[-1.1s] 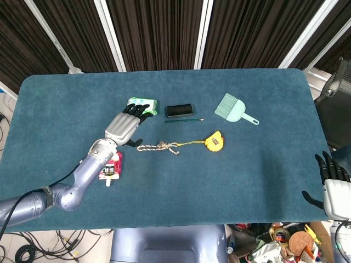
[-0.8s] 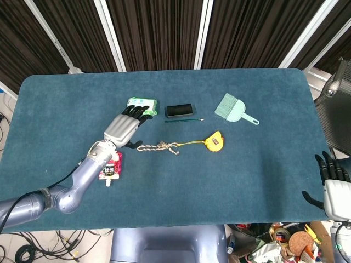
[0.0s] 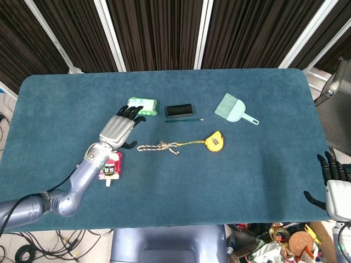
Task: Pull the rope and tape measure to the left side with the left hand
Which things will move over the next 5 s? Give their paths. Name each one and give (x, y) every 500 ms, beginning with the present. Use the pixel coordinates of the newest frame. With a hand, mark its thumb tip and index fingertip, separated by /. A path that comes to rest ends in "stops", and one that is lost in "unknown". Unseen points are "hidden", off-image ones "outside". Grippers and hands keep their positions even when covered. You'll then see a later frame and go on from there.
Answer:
braided rope: (159, 147) (159, 147) (159, 147) (159, 147) (160, 147) (158, 147) (153, 144) (133, 142) (95, 143) (65, 149) (56, 153)
yellow tape measure: (214, 142) (214, 142) (214, 142) (214, 142) (214, 142) (214, 142) (210, 142) (190, 143) (154, 145) (127, 147) (115, 147)
left robot hand: (137, 142)/(145, 120) (129, 144)/(135, 127) (135, 151)/(139, 139) (140, 152)/(144, 142) (143, 152)/(145, 145) (140, 151)/(142, 145) (133, 146)/(135, 141) (110, 142)/(113, 137) (71, 142)/(73, 138) (40, 150)/(42, 145) (32, 155)/(35, 150)

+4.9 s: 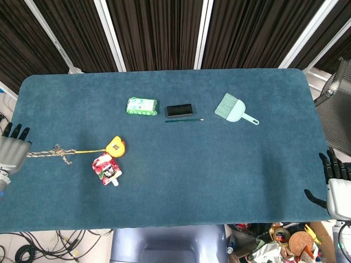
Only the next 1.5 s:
braided rope: (53, 153) (68, 153) (91, 152) (94, 151)
left robot hand: (25, 156)/(27, 151) (59, 149)/(63, 143) (85, 158)/(96, 131) (82, 175)/(88, 140)

